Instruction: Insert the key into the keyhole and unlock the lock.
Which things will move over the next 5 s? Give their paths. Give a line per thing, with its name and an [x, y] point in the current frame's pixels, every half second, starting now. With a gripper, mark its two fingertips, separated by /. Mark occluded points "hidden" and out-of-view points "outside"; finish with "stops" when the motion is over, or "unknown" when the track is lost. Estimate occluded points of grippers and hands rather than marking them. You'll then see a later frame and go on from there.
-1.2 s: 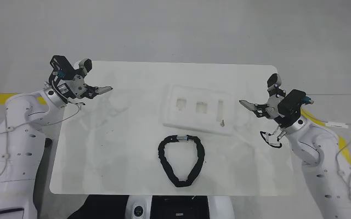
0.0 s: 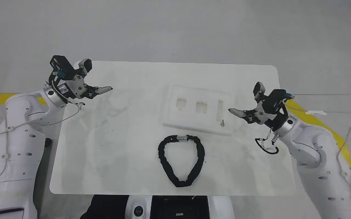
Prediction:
robot's right gripper: [228, 112]/[251, 85] [214, 133]/[232, 111] [213, 135]/[230, 116] [213, 135]/[231, 116] [210, 134]/[231, 120] [209, 132]/[230, 120] [210, 128]/[225, 121] [216, 125]/[223, 122] [221, 122]/[221, 122] [223, 120]/[224, 120] [219, 120]/[219, 120]

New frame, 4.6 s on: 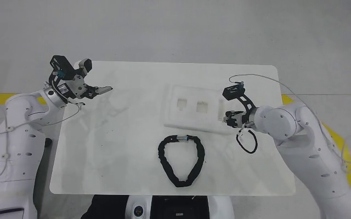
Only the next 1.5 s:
robot's right gripper: [223, 119]/[224, 119] [219, 121]/[220, 120] [228, 123]/[228, 122] [231, 122]/[231, 122]

